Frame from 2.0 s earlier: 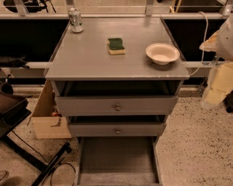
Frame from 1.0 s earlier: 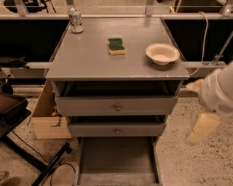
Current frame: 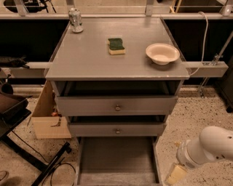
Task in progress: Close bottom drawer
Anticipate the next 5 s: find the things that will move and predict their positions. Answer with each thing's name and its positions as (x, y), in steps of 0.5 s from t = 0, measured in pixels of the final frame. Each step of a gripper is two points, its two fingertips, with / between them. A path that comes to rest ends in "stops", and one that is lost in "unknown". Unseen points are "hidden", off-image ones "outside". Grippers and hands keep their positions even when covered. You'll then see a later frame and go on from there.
gray wooden drawer: (118, 162) (118, 162) (118, 162) (118, 162) (118, 162) (118, 162) (118, 162) (118, 161) (118, 157) (118, 154) (118, 150)
robot gripper with yellow fingers: (175, 143)/(167, 183) (173, 147)/(165, 184) (169, 160)/(161, 185) (161, 180)/(156, 185) outside outside outside outside outside (130, 185)/(130, 185) (130, 181)/(130, 182)

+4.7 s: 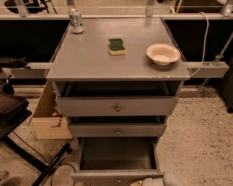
gray wooden drawer: (118, 153) (118, 148) (117, 144) (118, 141) (118, 137) (118, 134) (118, 131) stops
robot gripper with yellow fingers: (130, 185)/(130, 185) (129, 179)/(130, 180) (129, 172)/(129, 174) (129, 167)/(129, 169) (129, 161)/(129, 162) (130, 153)/(130, 155) (132, 148)/(132, 150) (132, 146)/(132, 149) (132, 146)/(133, 149) (134, 146)/(130, 156) (135, 148)/(133, 155)

